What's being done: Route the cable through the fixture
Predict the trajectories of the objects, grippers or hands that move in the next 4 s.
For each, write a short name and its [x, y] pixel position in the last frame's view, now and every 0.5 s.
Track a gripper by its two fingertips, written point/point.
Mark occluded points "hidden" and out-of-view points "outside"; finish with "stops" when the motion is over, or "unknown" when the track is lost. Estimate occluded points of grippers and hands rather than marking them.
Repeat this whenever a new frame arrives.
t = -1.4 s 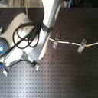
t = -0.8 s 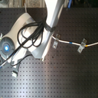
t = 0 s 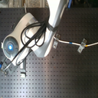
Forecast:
white cable with colored bands: [54, 37] [53, 37] [52, 36] [53, 36] [53, 36] [52, 35] [53, 35] [54, 36] [54, 36]
robot's right gripper: [29, 47]/[30, 47] [25, 47]/[26, 46] [26, 52]/[27, 51] [27, 50]/[27, 49] [26, 49]/[26, 48] [26, 46]/[26, 45] [28, 47]/[28, 47] [34, 48]/[34, 47] [33, 47]/[34, 46]

